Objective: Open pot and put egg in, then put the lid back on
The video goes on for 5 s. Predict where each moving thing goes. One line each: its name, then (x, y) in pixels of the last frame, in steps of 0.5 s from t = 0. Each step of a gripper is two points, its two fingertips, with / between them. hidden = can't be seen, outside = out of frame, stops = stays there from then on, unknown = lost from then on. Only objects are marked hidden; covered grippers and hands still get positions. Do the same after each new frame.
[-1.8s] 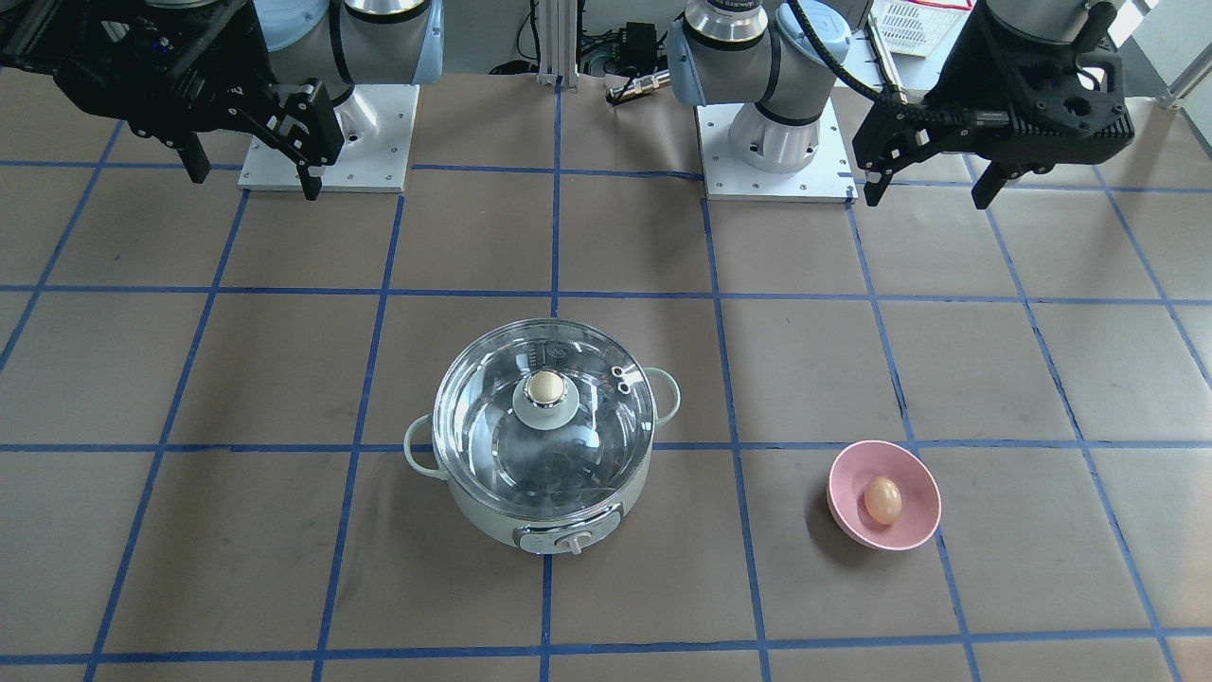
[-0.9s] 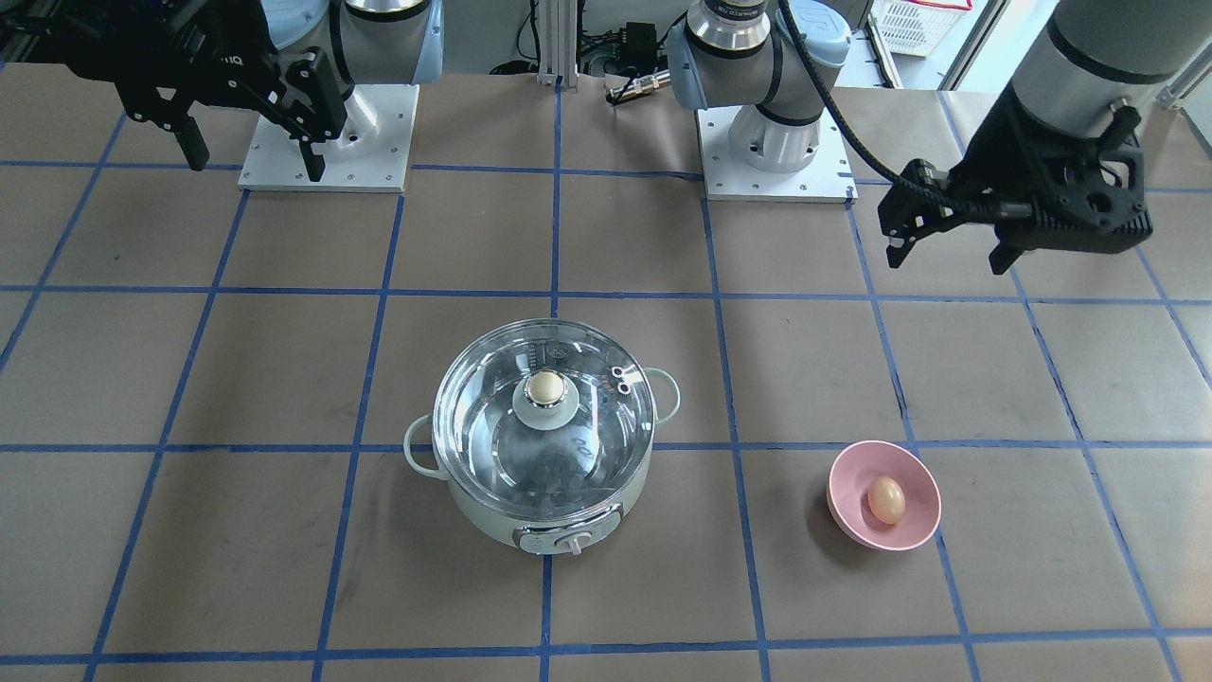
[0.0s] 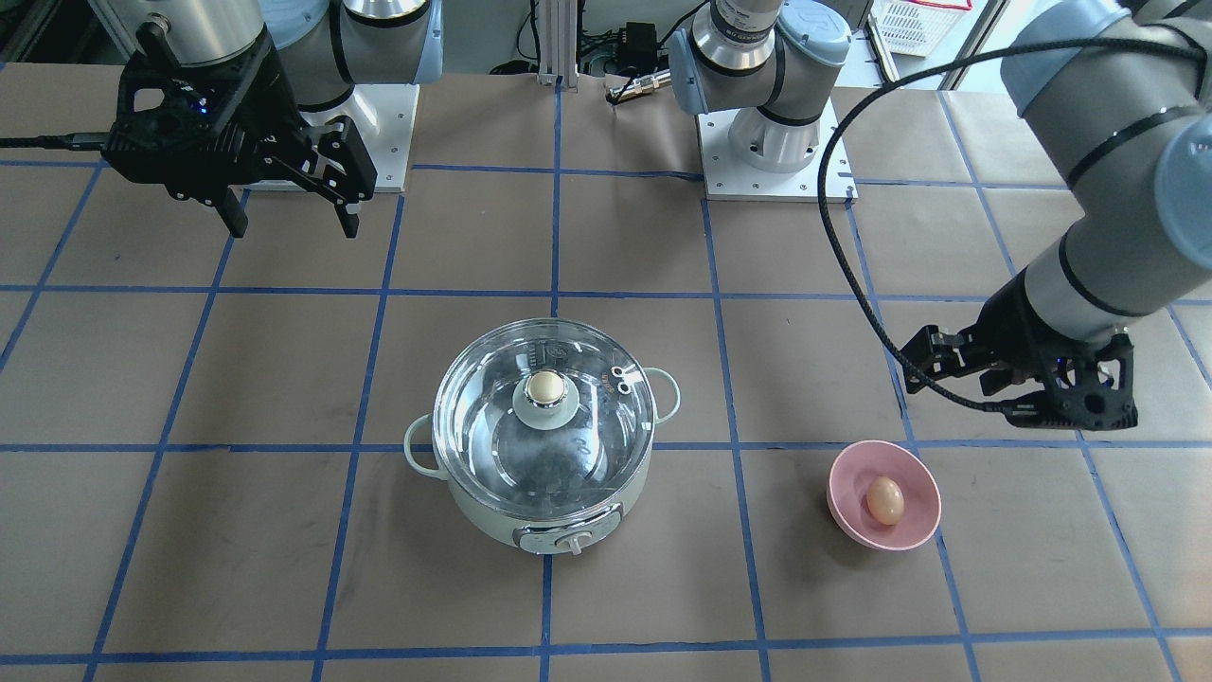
glass pot lid with knob: (543, 415) (543, 415) (543, 415) (543, 415) (543, 415) (543, 415) (543, 415) (543, 415) (475, 388) (396, 357) (321, 328)
brown egg: (882, 500) (882, 500) (882, 500) (882, 500) (882, 500) (882, 501) (880, 501) (879, 502) (887, 487) (897, 471) (891, 451)
robot's left gripper: (968, 404)/(903, 403) (937, 460)/(878, 455) (920, 487)/(864, 481) (911, 497)/(856, 492) (908, 503)/(854, 497) (906, 503)/(852, 498) (901, 504)/(851, 499) (896, 503)/(853, 499) (890, 499)/(857, 497) (896, 481)/(862, 480) (927, 448)/(889, 448)
robot's right gripper: (353, 241)/(252, 240) (404, 289)/(304, 291) (507, 340)/(415, 336) (564, 382)/(479, 377) (595, 382)/(518, 378) (573, 398)/(514, 395) (576, 398)/(509, 394) (566, 398)/(522, 396) (562, 391)/(517, 390) (433, 365)/(382, 367) (351, 297)/(299, 299)

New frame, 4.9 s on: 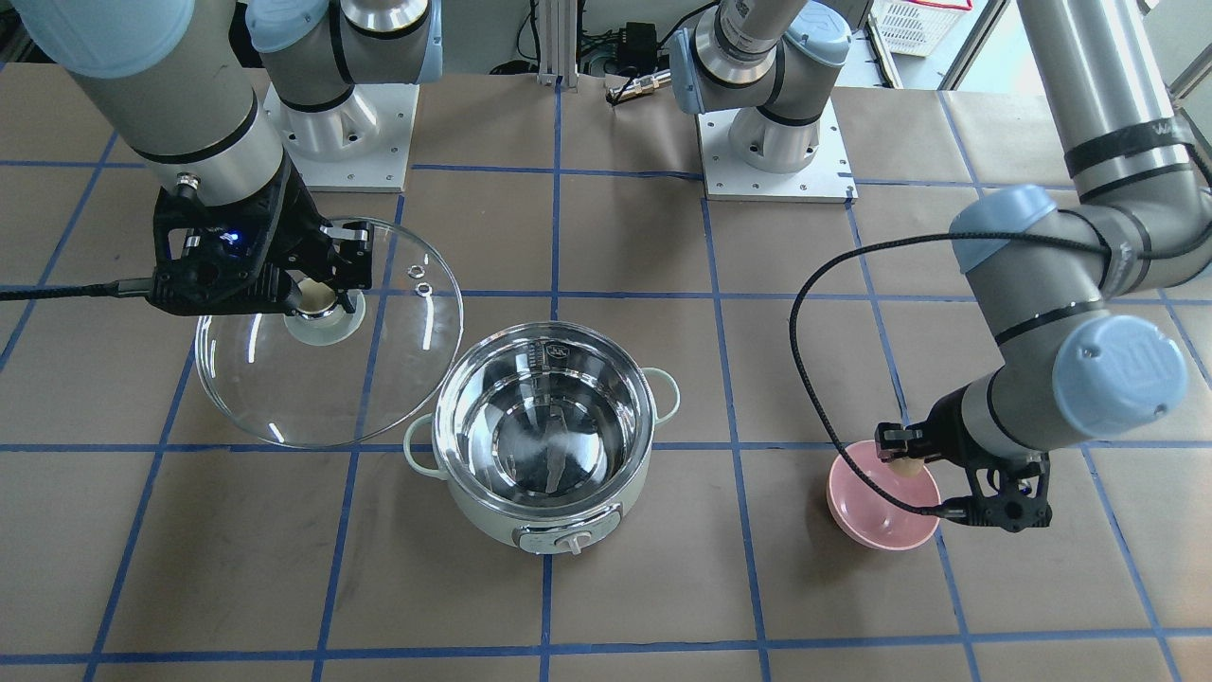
glass pot lid with knob: (330, 332) (278, 312) (236, 295) (218, 288) (202, 286) (186, 289) (177, 291) (184, 293) (305, 308) (426, 323) (480, 357)
brown egg: (905, 457) (821, 425) (759, 402) hidden hidden (570, 434) (571, 461) (572, 489) stops
robot's left gripper: (920, 455)/(884, 455) (880, 414)/(838, 416) (747, 391)/(702, 391) (636, 382)/(592, 379) (586, 427)/(545, 423) (579, 443)/(540, 440) (607, 435)/(526, 429) (709, 428)/(625, 427) (874, 386)/(783, 391) (908, 335)/(813, 340) (927, 335)/(833, 343)
robot's right gripper: (350, 305)/(298, 308) (323, 282)/(270, 283) (243, 270)/(187, 267) (235, 258)/(180, 257) (215, 259)/(158, 260) (197, 262)/(141, 264) (181, 264)/(126, 266) (185, 262)/(129, 263) (254, 262)/(197, 263) (457, 290)/(405, 291) (536, 344)/(487, 343)

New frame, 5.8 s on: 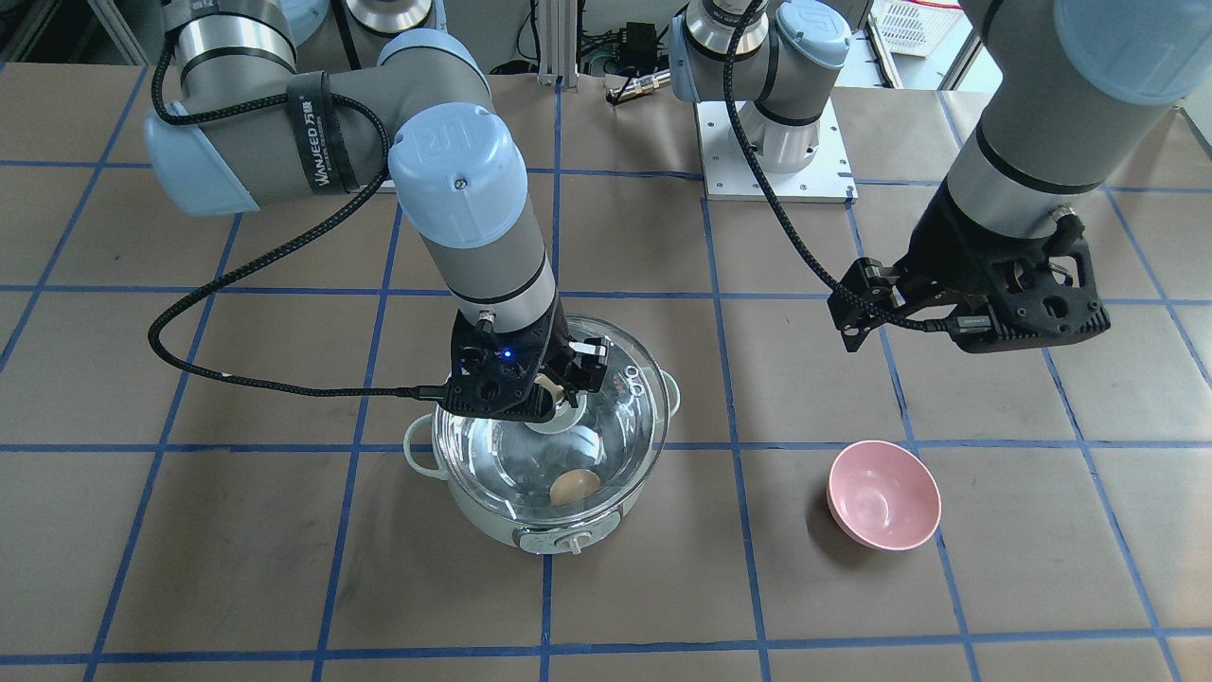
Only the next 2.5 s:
robot's right gripper: (573, 399)/(529, 396) (565, 392)/(522, 389) (561, 394)/(518, 391) (578, 395)/(497, 390) (472, 361)/(377, 359) (326, 258)/(219, 257)

